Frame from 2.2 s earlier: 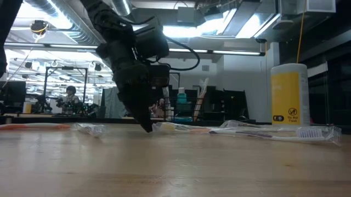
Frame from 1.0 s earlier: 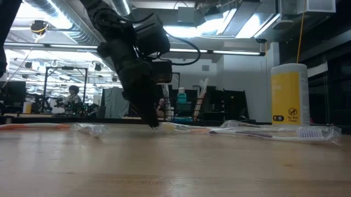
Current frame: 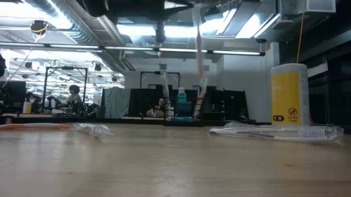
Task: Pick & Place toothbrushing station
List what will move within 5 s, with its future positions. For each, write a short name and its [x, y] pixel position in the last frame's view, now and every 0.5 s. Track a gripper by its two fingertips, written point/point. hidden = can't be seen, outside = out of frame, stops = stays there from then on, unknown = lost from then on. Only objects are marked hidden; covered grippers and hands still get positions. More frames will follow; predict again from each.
wrapped orange toothbrush: [199, 44] [203, 56] [200, 64] [194, 66] [195, 67] [198, 66] [199, 75] [201, 76] [202, 82] [200, 90] [197, 95]
robot's left gripper: [194, 6]/[194, 5] [200, 28]/[200, 28] [202, 36]/[202, 36] [196, 44]/[196, 44] [197, 44]/[197, 44] [202, 40]/[202, 39] [206, 52]/[206, 52] [207, 48]/[207, 48] [208, 56]/[208, 55] [204, 65]/[204, 65] [202, 72]/[203, 70]

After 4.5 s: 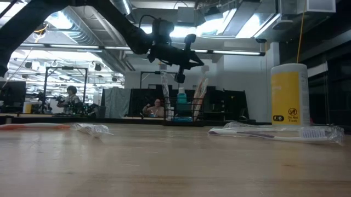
wrapped orange toothbrush: [200, 90] [197, 95] [196, 99] stops
wrapped white toothbrush: [91, 129] [91, 129] [91, 129] [91, 129] [91, 129] [91, 129] [91, 129] [91, 129] [102, 117] [149, 57] [166, 40]
robot's left gripper: [204, 65]/[204, 65] [202, 72]/[203, 70] [203, 74]/[207, 63] [220, 44]/[226, 27] [148, 84]/[151, 81] [108, 87]/[92, 85] [97, 106]/[71, 103] [112, 123]/[85, 124] [113, 135]/[104, 136] [193, 29]/[193, 29] [165, 18]/[165, 18]

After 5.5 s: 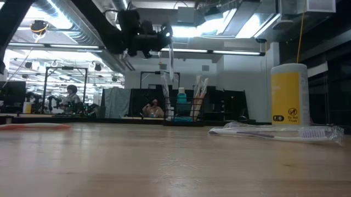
wrapped white toothbrush: [171, 59] [172, 78] [172, 89] [173, 96] stops
orange and white toothbrush: [29, 126] [29, 126] [29, 126] [29, 126] [29, 126] [29, 126] [29, 126] [29, 126] [29, 126] [29, 126] [54, 123]
robot's left gripper: [172, 41]/[172, 41] [176, 54]/[176, 54] [176, 64]/[176, 64] [181, 73]/[182, 72] [172, 58]/[179, 54] [155, 64]/[161, 60] [91, 77]/[94, 75] [41, 103]/[41, 101] [56, 110]/[59, 110] [49, 126]/[48, 128] [69, 128]/[69, 128]

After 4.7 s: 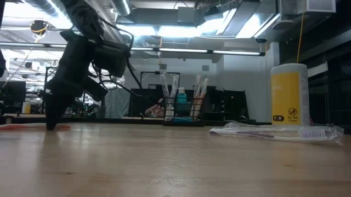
orange and white toothbrush: [29, 126] [70, 120] [181, 127] [226, 130] [226, 130] [226, 130] [226, 130] [219, 128] [212, 127] [210, 86] [210, 45]
robot's left gripper: [45, 131]/[44, 133] [113, 116]/[114, 115] [185, 73]/[189, 64] [187, 66]/[190, 51] [233, 87]/[232, 83] [246, 114]/[243, 117] [253, 118]/[250, 121] [257, 123]/[255, 127] [254, 129]/[254, 129] [252, 71]/[252, 71] [216, 26]/[216, 26]

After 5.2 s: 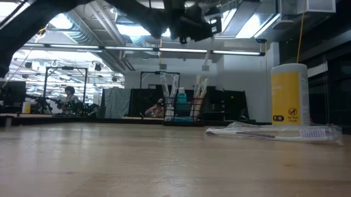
orange and white toothbrush: [208, 51] [203, 78] [204, 80] [202, 86] [201, 91] [200, 96] [200, 92] [200, 96] [200, 100] stops
robot's left gripper: [213, 35]/[213, 35] [207, 54]/[207, 54] [208, 52]/[208, 52] [205, 60]/[205, 60] [209, 64]/[209, 64] [207, 65]/[207, 65] [204, 65]/[204, 65] [202, 69]/[204, 69] [212, 43]/[218, 42] [159, 24]/[160, 21] [122, 29]/[123, 25]

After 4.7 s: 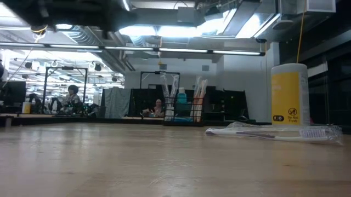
robot's left gripper: [138, 22]/[139, 18] [118, 27]/[117, 23] [105, 39]/[104, 36] [105, 46]/[103, 44] stops

